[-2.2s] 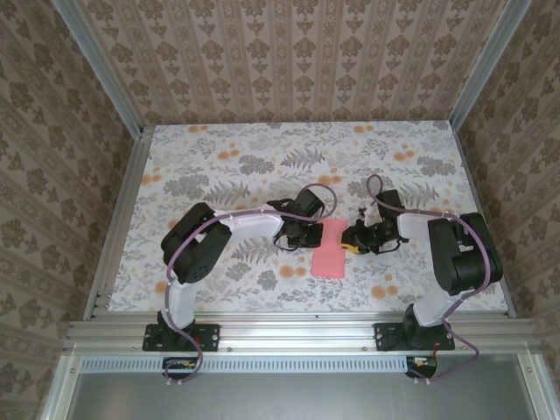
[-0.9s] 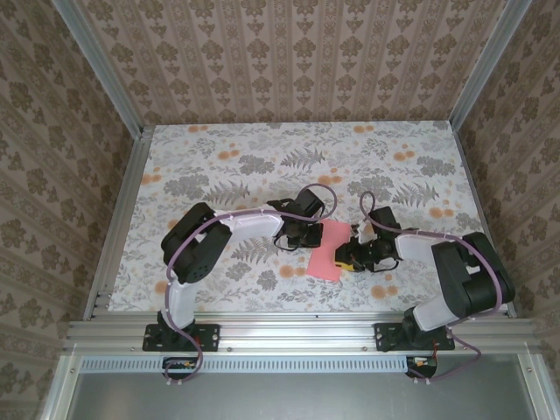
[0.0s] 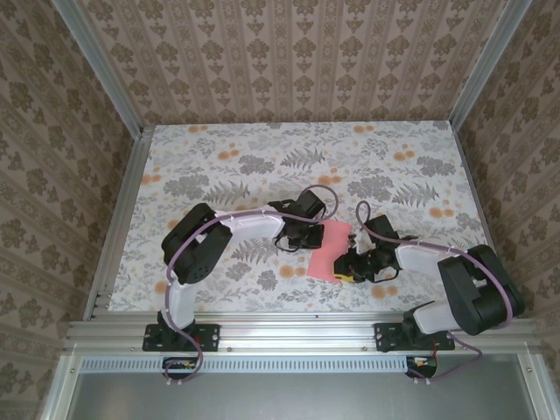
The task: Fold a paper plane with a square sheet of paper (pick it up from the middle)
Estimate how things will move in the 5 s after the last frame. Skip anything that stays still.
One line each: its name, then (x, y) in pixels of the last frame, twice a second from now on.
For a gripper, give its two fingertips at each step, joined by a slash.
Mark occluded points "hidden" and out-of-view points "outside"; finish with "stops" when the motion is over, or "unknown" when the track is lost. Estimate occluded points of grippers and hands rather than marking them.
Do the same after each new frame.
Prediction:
pink folded paper sheet: (330, 250) (331, 251) (330, 251) (326, 251) (320, 247) (318, 246) stops
robot's left gripper: (316, 245)/(316, 245) (317, 246)/(317, 246) (316, 246)/(317, 246) (311, 241)/(313, 241) (287, 235)/(291, 234) (286, 236)/(293, 235) (287, 248)/(296, 247) stops
robot's right gripper: (332, 274)/(336, 276) (333, 281)/(338, 284) (336, 265)/(344, 269) (333, 250)/(344, 256) (324, 244)/(336, 249) (320, 234)/(331, 237) (325, 244)/(333, 247) (327, 242)/(339, 246) (322, 231)/(333, 236) (329, 231)/(341, 235) (324, 232)/(336, 236)

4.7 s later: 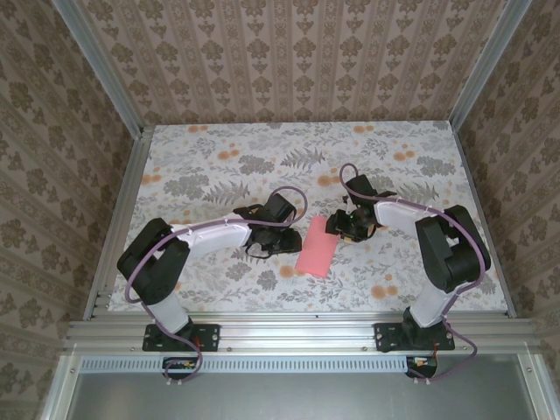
robot's left gripper: (286, 249)/(297, 248) (285, 249)/(296, 248) (281, 246)/(291, 244) (279, 242)/(289, 239) (283, 241)/(294, 238) (286, 245)/(297, 242) (292, 255)/(302, 252) (293, 257)/(304, 254) (293, 259)/(304, 256) (296, 258)/(304, 255) (296, 247)/(304, 244)
robot's right gripper: (328, 233)/(341, 237) (320, 228)/(331, 232) (321, 224)/(335, 227) (316, 243)/(326, 246) stops

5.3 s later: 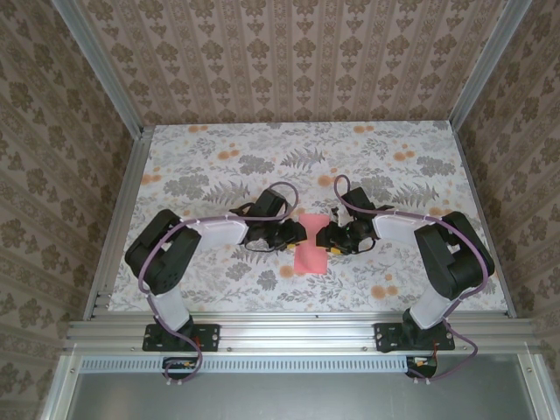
pink folded paper sheet: (312, 243) (312, 243) (312, 242) (312, 241) (312, 241) (311, 240) (310, 240) (309, 238) (301, 231) (290, 233) (285, 241)
robot's left gripper: (298, 243)/(305, 239) (299, 244)/(303, 242) (299, 241)/(300, 241) (301, 237)/(303, 236) (302, 236)/(303, 236) (302, 237)/(303, 236) (300, 239)/(303, 237) (280, 231)/(294, 223) (259, 230)/(271, 224) (256, 231)/(266, 226) (255, 236)/(262, 232)
robot's right gripper: (317, 245)/(327, 249) (316, 245)/(326, 249) (321, 238)/(332, 239) (306, 265)/(318, 257) (295, 267)/(307, 257) (301, 259)/(305, 255) (303, 256)/(304, 255) (304, 251)/(304, 251) (295, 240)/(295, 240) (298, 228)/(299, 228) (290, 252)/(290, 252)

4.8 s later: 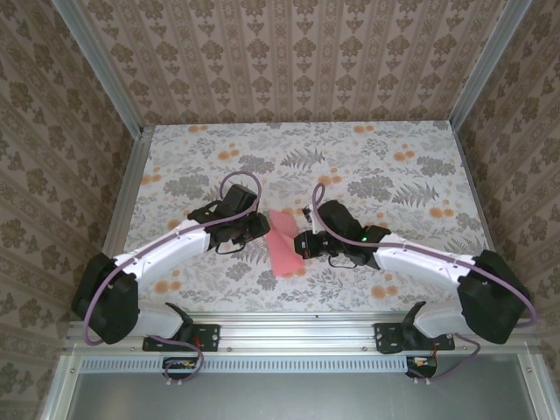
robot's left gripper: (256, 231)/(264, 227) (253, 239)/(261, 235) (255, 238)/(263, 235) (259, 241)/(264, 239) (261, 244)/(266, 242) (266, 255)/(269, 254) (266, 258)/(268, 258) (268, 256)/(270, 256) (269, 254)/(271, 254) stops
robot's right gripper: (294, 245)/(294, 245) (295, 238)/(295, 238) (305, 242)/(306, 242) (288, 253)/(289, 253) (279, 248)/(280, 248) (277, 253)/(278, 253) (280, 252)/(281, 252) (286, 245)/(286, 245) (290, 242)/(290, 242) (293, 242)/(294, 241) (295, 236)/(296, 235)

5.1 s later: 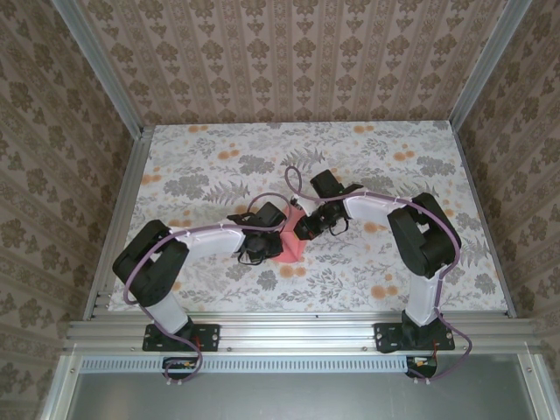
robot's left gripper: (272, 253)/(273, 252) (272, 252)/(274, 252) (272, 252)/(274, 252) (272, 252)/(274, 252) (272, 252)/(274, 252) (272, 252)/(274, 252) (272, 252)/(274, 252) (272, 252)/(274, 252) (270, 237)/(273, 237) (282, 230)/(284, 229) (286, 232)/(288, 231)

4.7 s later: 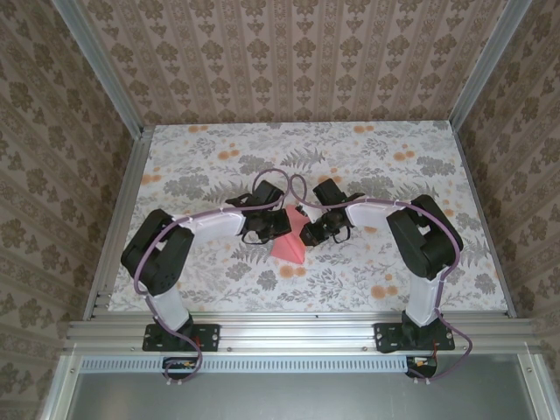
robot's left gripper: (285, 231)/(287, 230) (285, 236)/(287, 235) (285, 235)/(287, 234) (292, 241)/(294, 240) (291, 245)/(293, 244) (296, 247)/(298, 246) (297, 252)/(298, 251) (298, 252)/(301, 251) (299, 256)/(302, 255) stops

